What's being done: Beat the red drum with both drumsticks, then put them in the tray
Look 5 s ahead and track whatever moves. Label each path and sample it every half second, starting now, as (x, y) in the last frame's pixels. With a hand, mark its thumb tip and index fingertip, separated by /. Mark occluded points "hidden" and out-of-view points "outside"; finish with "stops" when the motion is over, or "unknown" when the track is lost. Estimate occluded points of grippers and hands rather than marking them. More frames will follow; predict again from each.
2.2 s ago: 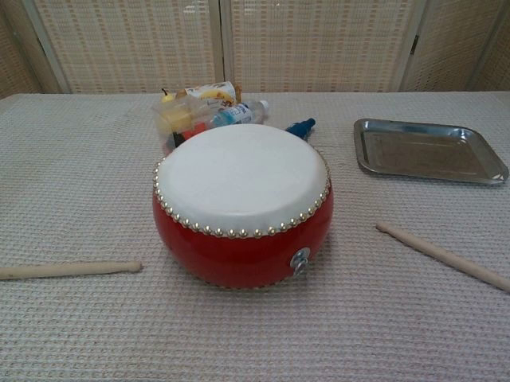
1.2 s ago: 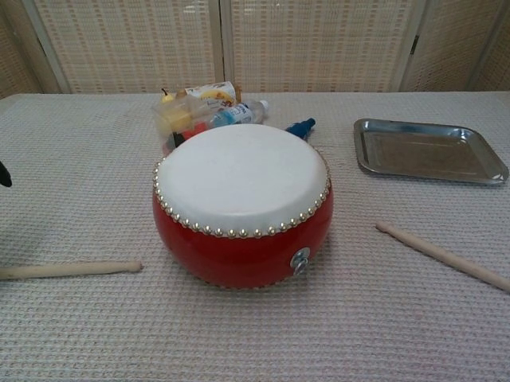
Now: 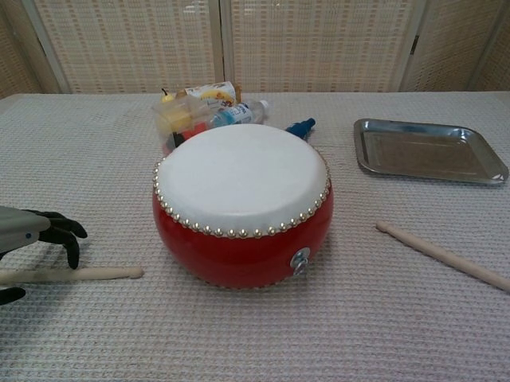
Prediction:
wooden drumstick: (65, 275) (64, 279) (64, 277) (64, 276) (64, 277) (64, 276) (53, 258) (41, 231) (29, 195) (13, 199) (13, 198)
left robot hand: (25, 292)/(73, 267) (51, 284)/(95, 260) (82, 287)/(114, 262) (89, 291)/(115, 271) (91, 287)/(111, 273) (93, 288)/(110, 276) (84, 266)/(95, 251) (69, 232)/(72, 211) (32, 178)/(33, 151) (0, 163)/(3, 144) (0, 162)/(1, 139)

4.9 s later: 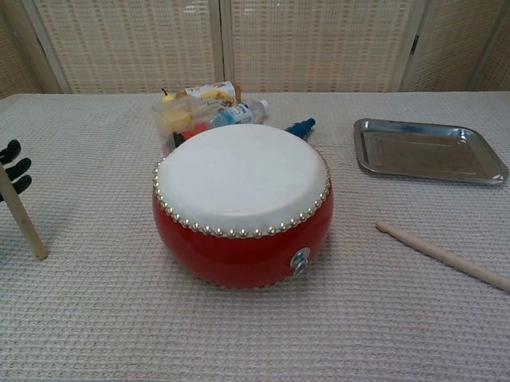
wooden drumstick: (13, 199) (14, 195) (13, 219) (14, 223) (14, 224) (15, 231) (14, 238) (12, 244) (11, 230) (17, 203) (5, 170)
left robot hand: (0, 163)/(0, 139) (0, 159)/(7, 137) (0, 175)/(2, 151) (0, 176)/(4, 152) (0, 177)/(9, 152) (0, 185)/(5, 160) (4, 192)/(9, 171) (25, 198)/(17, 188) (48, 209)/(36, 199) (53, 213)/(37, 204) (37, 216)/(19, 207)

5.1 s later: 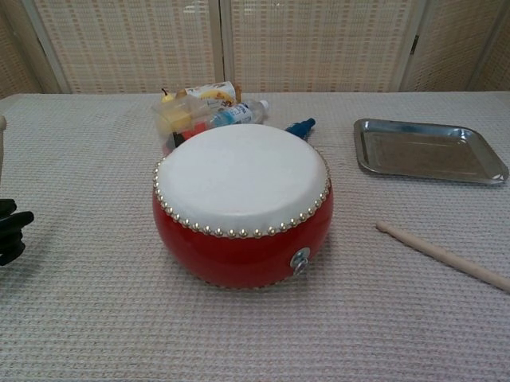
wooden drumstick: (2, 163) hidden hidden hidden hidden hidden (10, 56) (13, 64) (16, 74) (14, 74) (11, 70)
wooden drumstick: (450, 259) (450, 259) (450, 259) (450, 259) (450, 259) (450, 259) (450, 259) (450, 259) (453, 256) (459, 245) (459, 245)
left robot hand: (33, 216)/(14, 207) (12, 222)/(0, 215) outside outside outside outside outside outside outside outside outside
right robot hand: outside outside outside outside outside outside (508, 251)/(500, 193) (508, 263)/(462, 205) (508, 263)/(469, 206) (498, 245)/(478, 196) (455, 241)/(435, 218)

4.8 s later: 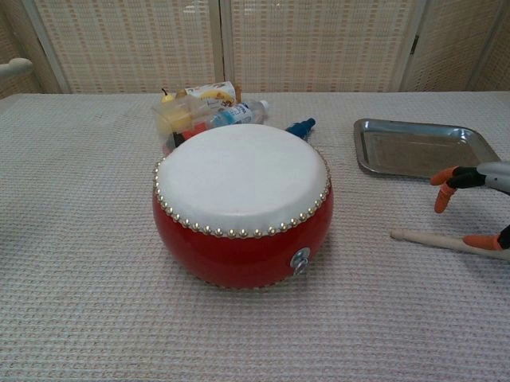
wooden drumstick: (11, 68) (10, 73) (8, 75) (7, 77) (6, 76) (3, 63) hidden (1, 55) hidden hidden hidden
wooden drumstick: (459, 245) (459, 245) (457, 244) (458, 244) (458, 241) (460, 219) (458, 168) (480, 175) (480, 171) (481, 179) (483, 184)
right robot hand: (465, 240)/(438, 211) (441, 244)/(430, 228) (434, 244)/(426, 232) (439, 245)/(429, 231) (433, 245)/(424, 229) (428, 223)/(425, 207) (458, 147)/(457, 125) (499, 128)/(489, 119) (491, 136)/(476, 129) (487, 151)/(471, 141) (477, 171)/(470, 162)

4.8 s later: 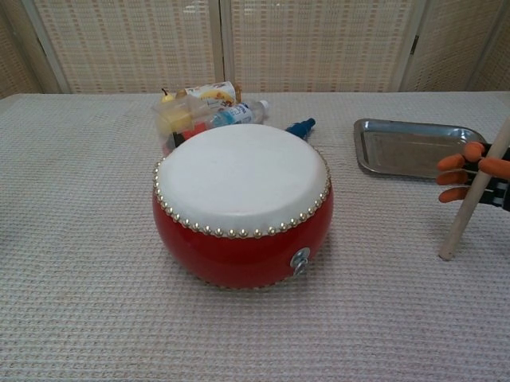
wooden drumstick: hidden hidden (2, 70) (1, 74) (1, 77) hidden (7, 84) (13, 81) (52, 104) (85, 123) (105, 130)
wooden drumstick: (482, 179) (484, 191) (487, 193) (484, 182) (478, 173) (469, 170) (468, 175) (459, 136) (412, 101) (378, 98) (361, 107)
left robot hand: outside outside outside outside outside outside outside outside (76, 138)/(46, 130) (86, 144)/(57, 137) (101, 150)/(72, 143)
right robot hand: (480, 165)/(467, 155) (473, 181)/(475, 172) (462, 197)/(484, 189) (443, 213)/(487, 205) (427, 218)/(486, 213) (426, 209)/(483, 212) (434, 200)/(489, 200) (446, 154)/(497, 143) (409, 119)/(450, 104) (376, 115)/(409, 100) (361, 122)/(390, 109)

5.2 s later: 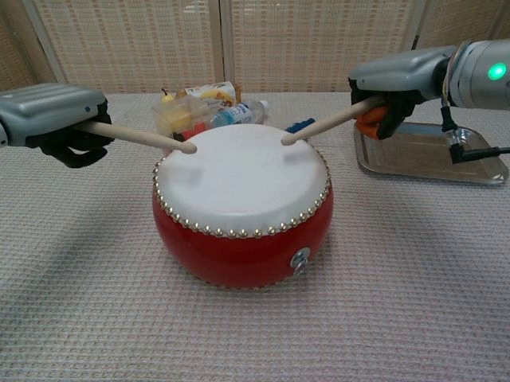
wooden drumstick: (112, 131) (107, 122) (118, 137) (117, 116) (118, 109) (125, 137) (124, 114) (128, 122) (125, 128) (113, 89) (123, 134)
wooden drumstick: (355, 111) (351, 115) (341, 107) (352, 120) (349, 123) (336, 98) (349, 117) (343, 109) (336, 103) (347, 114) (340, 88)
left robot hand: (106, 150)/(78, 143) (99, 136)/(70, 128) (108, 148)/(80, 141) (108, 132)/(80, 125) (108, 125)/(80, 119) (115, 151)/(88, 145) (113, 128)/(84, 123) (116, 134)/(88, 128) (114, 143)/(87, 136) (105, 111)/(76, 104) (114, 149)/(87, 143)
right robot hand: (357, 124)/(385, 111) (353, 127)/(380, 115) (342, 121)/(370, 108) (350, 134)/(376, 122) (348, 138)/(374, 126) (337, 114)/(367, 100) (350, 132)/(376, 119) (345, 123)/(374, 110) (338, 117)/(368, 104) (347, 128)/(374, 116) (341, 104)/(372, 90)

